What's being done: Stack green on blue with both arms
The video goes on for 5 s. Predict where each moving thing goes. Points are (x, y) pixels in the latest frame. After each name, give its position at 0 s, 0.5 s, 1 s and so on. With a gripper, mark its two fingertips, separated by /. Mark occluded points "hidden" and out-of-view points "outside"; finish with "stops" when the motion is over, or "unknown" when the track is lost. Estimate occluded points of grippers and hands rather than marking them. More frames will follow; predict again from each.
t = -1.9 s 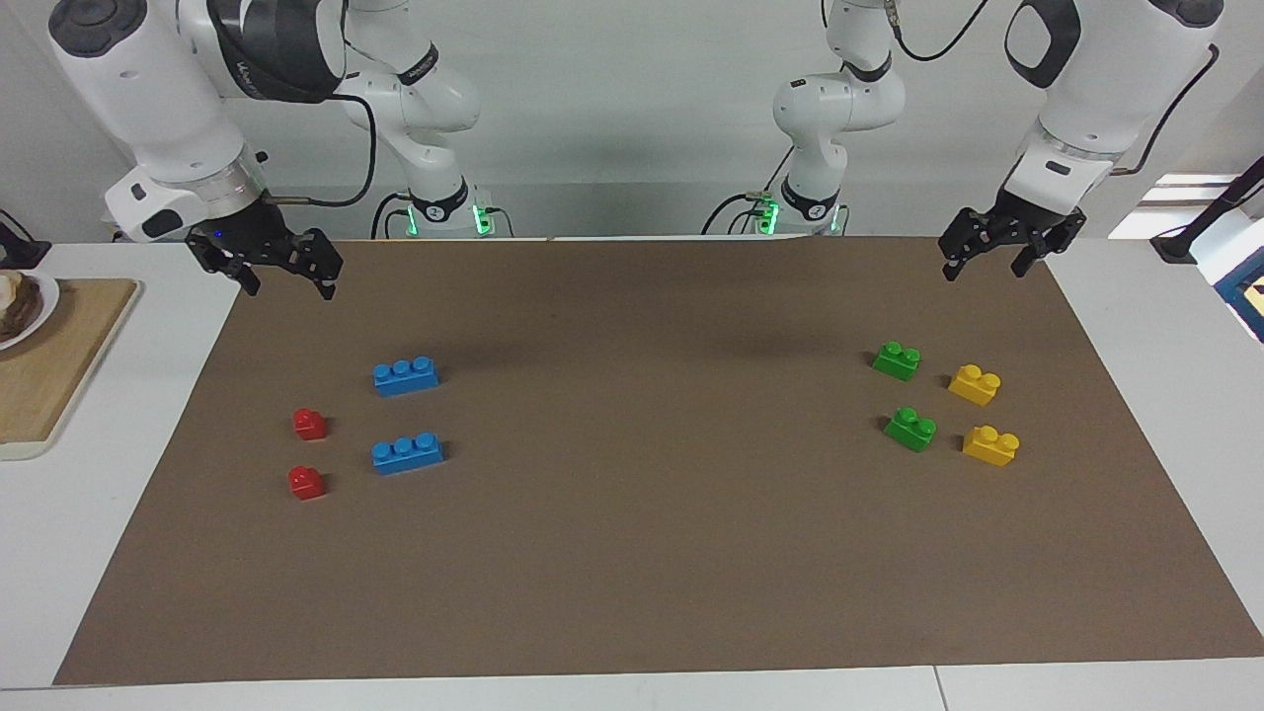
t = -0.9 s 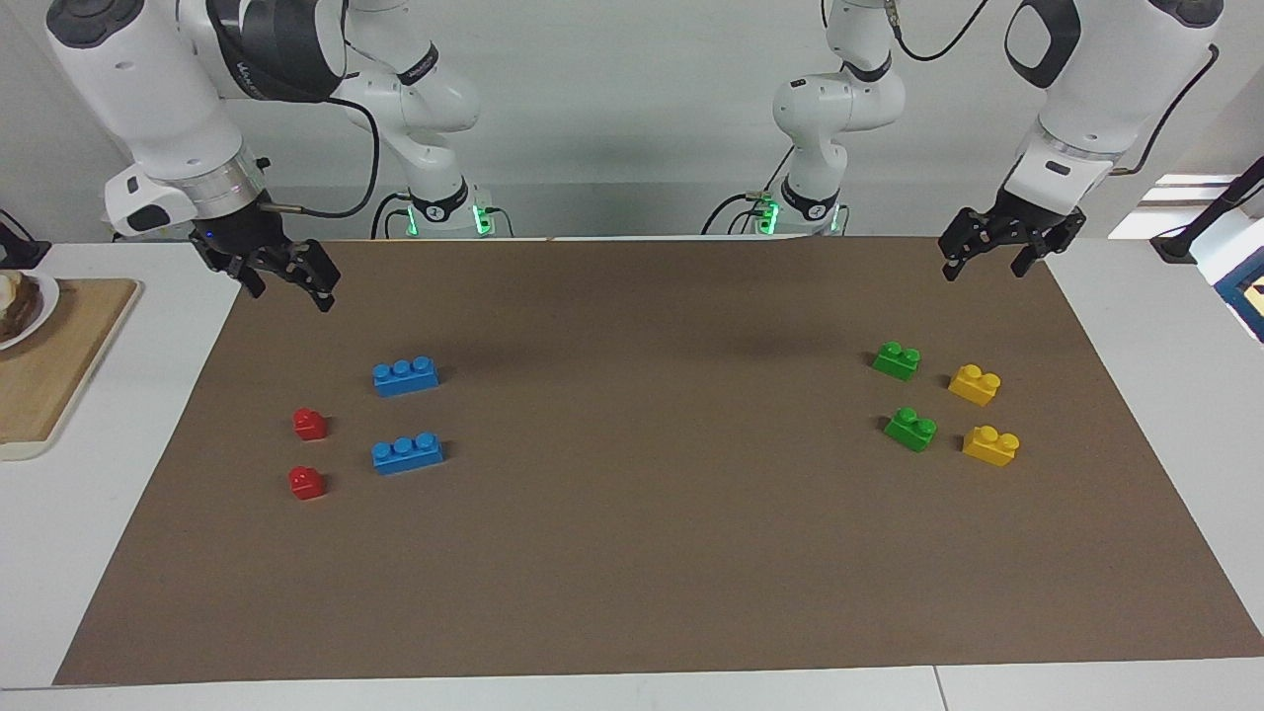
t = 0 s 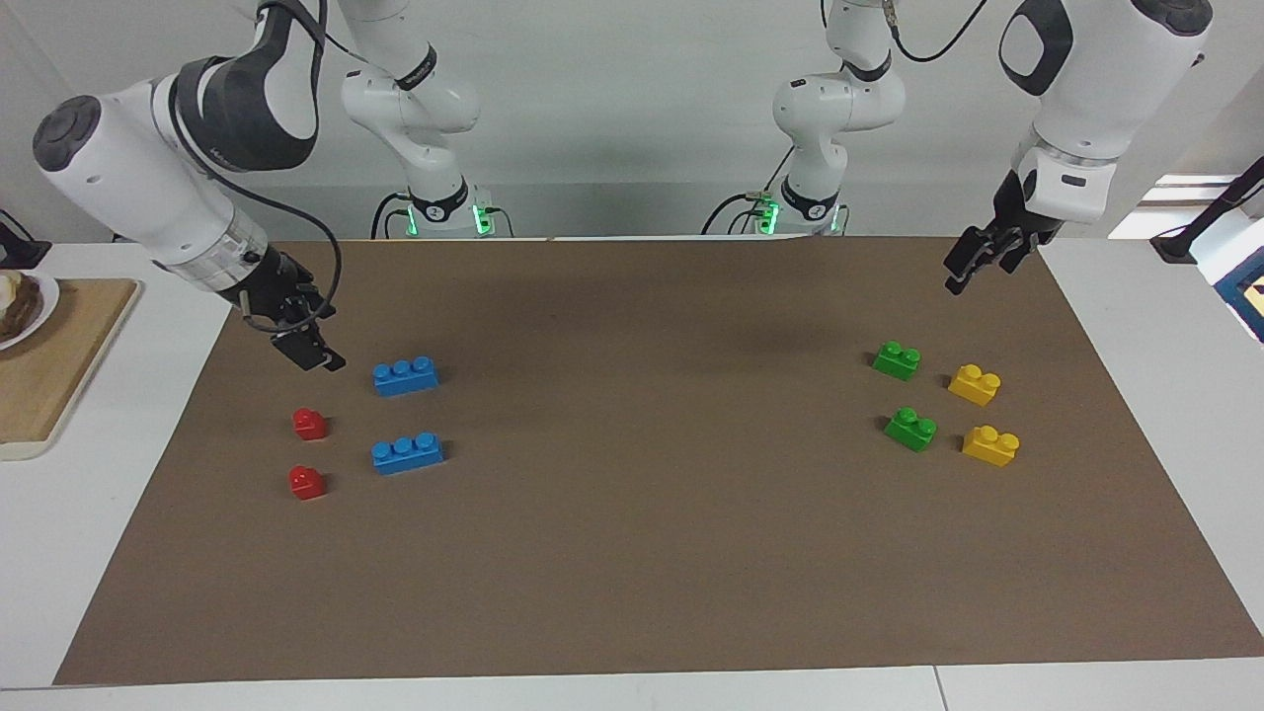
long blue brick: (407, 454) (407, 454) (407, 454) (407, 454) (407, 454) (407, 454) (408, 455) (432, 450) (535, 419) (622, 396) (667, 390)
green brick: (910, 429) (910, 429) (910, 429) (910, 429) (910, 429) (910, 429) (910, 429) (910, 428) (909, 427) (891, 422) (829, 404)
robot's left gripper: (956, 299)/(996, 272) (944, 339)/(960, 303) (926, 385)/(939, 345) (919, 415)/(932, 374) (918, 438)/(932, 396) (913, 444)/(928, 402) (917, 449)/(930, 407) (914, 451)/(926, 413) (913, 443)/(918, 428) (914, 445)/(916, 428) (830, 422)/(827, 403)
robot's right gripper: (328, 326)/(330, 377) (342, 357)/(338, 411) (361, 384)/(352, 437) (368, 408)/(360, 461) (382, 429)/(374, 480) (394, 441)/(389, 490) (395, 450)/(393, 484) (398, 454)/(398, 471) (495, 421)/(494, 441) (617, 388)/(619, 406) (655, 383)/(657, 400)

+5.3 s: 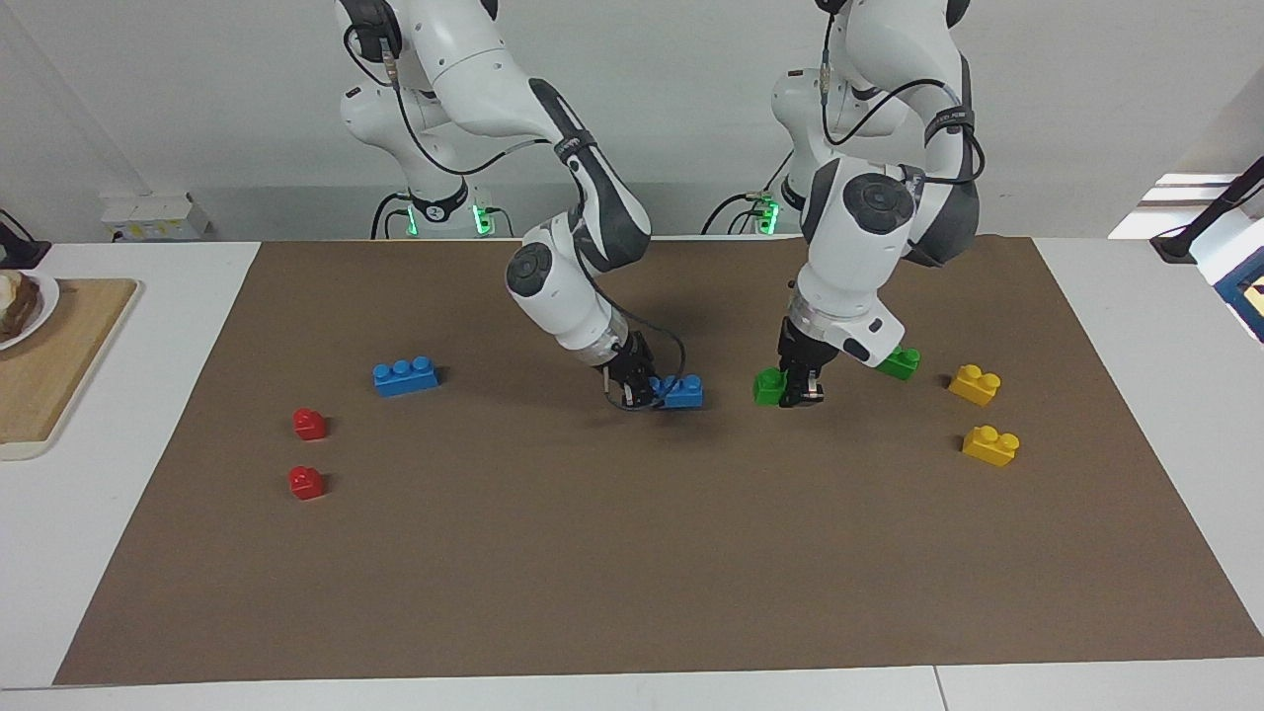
green brick: (776, 387) (729, 367) (711, 363) (685, 357) (675, 357) (678, 363) (678, 369) stops
robot's left gripper: (790, 406)/(785, 387) (736, 384)/(733, 366) (730, 380)/(727, 363) (696, 377)/(692, 361) (680, 371)/(677, 356) (695, 386)/(692, 371) (691, 386)/(688, 371) (685, 394)/(683, 379) (692, 405)/(687, 376) (718, 381)/(709, 339) (749, 359)/(744, 316)
robot's right gripper: (659, 388)/(659, 404) (657, 386)/(657, 402) (654, 385)/(654, 401) (653, 384)/(653, 400) (653, 384)/(653, 400) (653, 384)/(653, 400) (653, 384)/(653, 400) (653, 384)/(653, 400) (646, 382)/(645, 405) (630, 375)/(625, 420) (554, 376)/(550, 426)

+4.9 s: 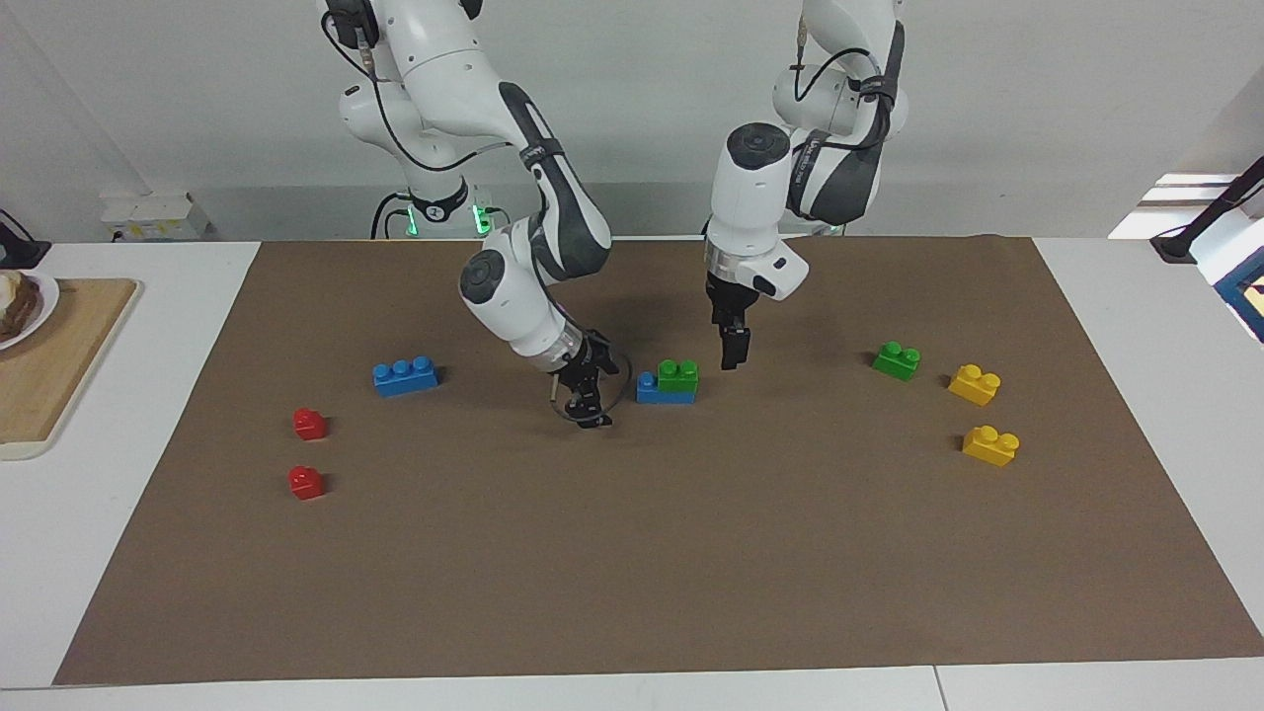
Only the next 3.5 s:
robot's left gripper: (738, 361)/(729, 319) (828, 352)/(830, 309) (926, 322)/(955, 289) (948, 300)/(1003, 287) (960, 283)/(1021, 275) stops
robot's right gripper: (586, 376)/(580, 425) (468, 374)/(482, 416) (369, 351)/(419, 366) (307, 277)/(376, 275) (280, 263)/(352, 261) (274, 262)/(346, 260) stops

